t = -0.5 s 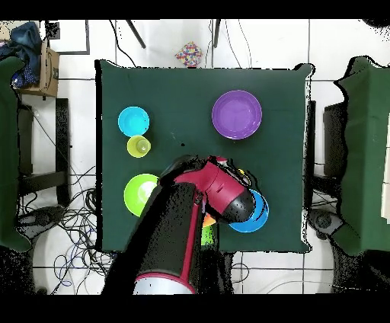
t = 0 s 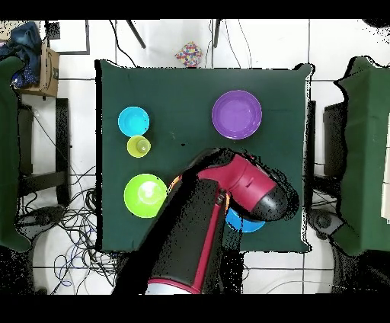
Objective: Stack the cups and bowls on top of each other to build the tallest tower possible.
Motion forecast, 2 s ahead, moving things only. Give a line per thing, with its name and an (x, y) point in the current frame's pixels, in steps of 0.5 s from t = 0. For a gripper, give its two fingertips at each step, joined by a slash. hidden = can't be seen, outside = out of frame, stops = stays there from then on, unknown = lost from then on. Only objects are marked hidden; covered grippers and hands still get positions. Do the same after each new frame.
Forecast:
gripper: (238, 162)/(238, 162) (239, 164)/(243, 151) (229, 161)/(235, 148) (223, 153)/(230, 141) (229, 151)/(238, 139)

